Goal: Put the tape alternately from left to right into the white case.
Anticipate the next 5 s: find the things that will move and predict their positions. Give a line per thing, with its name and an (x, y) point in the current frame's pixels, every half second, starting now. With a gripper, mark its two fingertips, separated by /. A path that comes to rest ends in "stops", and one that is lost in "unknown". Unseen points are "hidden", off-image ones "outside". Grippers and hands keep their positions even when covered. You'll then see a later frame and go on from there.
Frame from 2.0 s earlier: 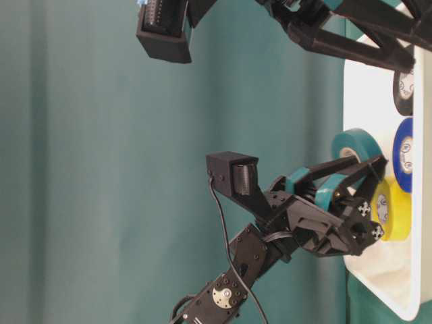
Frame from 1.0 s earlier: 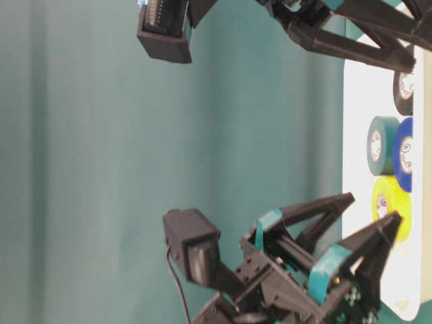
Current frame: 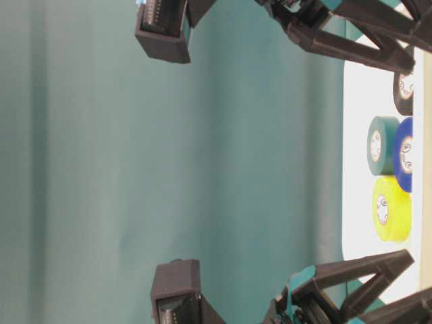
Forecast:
robot's left gripper: (397, 253)/outside (402, 257)/outside (403, 258)/outside stops
robot's right gripper: outside/(407, 68) outside/(410, 71) outside outside outside outside outside outside outside outside (393, 140)/(376, 140)

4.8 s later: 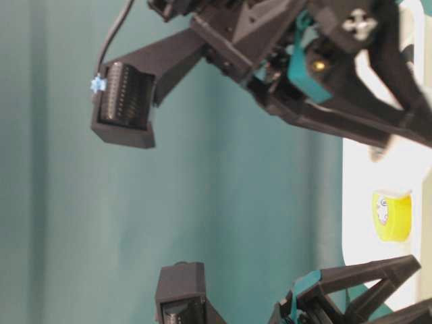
white tape roll: (400, 138) (367, 119) (335, 101) (355, 87) (371, 86) (381, 88) stops
robot's left gripper: (405, 260)/outside (405, 260)/outside (407, 262)/outside (407, 262)/outside (407, 262)/outside (407, 262)/outside (407, 263)/outside (409, 263)/outside (426, 270)/outside outside outside
robot's right gripper: (425, 148)/(405, 149) (367, 129)/(352, 128) (342, 112)/(333, 106) (367, 101)/(360, 95) (371, 97)/(364, 90) (377, 106)/(359, 88) (350, 118)/(334, 102) (333, 99)/(315, 99) (360, 68)/(336, 92) (370, 61)/(344, 86) (383, 59)/(355, 85)

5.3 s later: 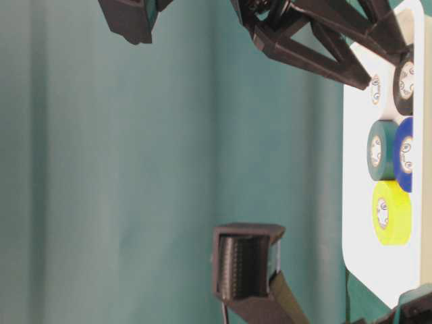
red tape roll: hidden hidden hidden hidden hidden hidden hidden hidden hidden (388, 235) (397, 233)
robot's left gripper: outside outside outside outside outside outside outside outside (420, 257)/(424, 258) (351, 225)/(353, 224) (364, 226)/(367, 225)
robot's right gripper: (393, 58)/(363, 84) (393, 58)/(363, 84) (393, 58)/(363, 84) (398, 53)/(367, 81) (405, 47)/(373, 76) stops

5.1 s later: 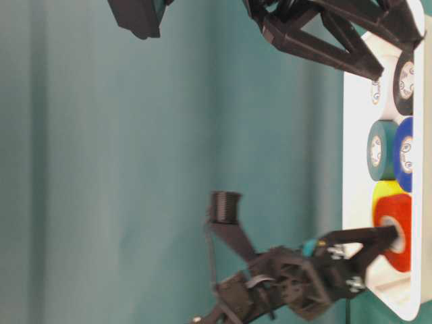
red tape roll: (398, 233) (404, 234) (409, 235) stops
robot's left gripper: (382, 230)/(384, 229) (392, 232)/(395, 231) (361, 225)/(386, 223) (352, 222)/(379, 227) (384, 262)/(422, 292) (416, 286)/outside (426, 281)/outside (391, 307)/outside outside outside outside
robot's right gripper: (407, 45)/(376, 74) (408, 44)/(376, 74) (409, 42)/(377, 73) (411, 41)/(379, 73) (413, 38)/(380, 72) (417, 34)/(382, 71) (428, 34)/(392, 70) (404, 28)/(373, 66) outside/(337, 28) outside outside

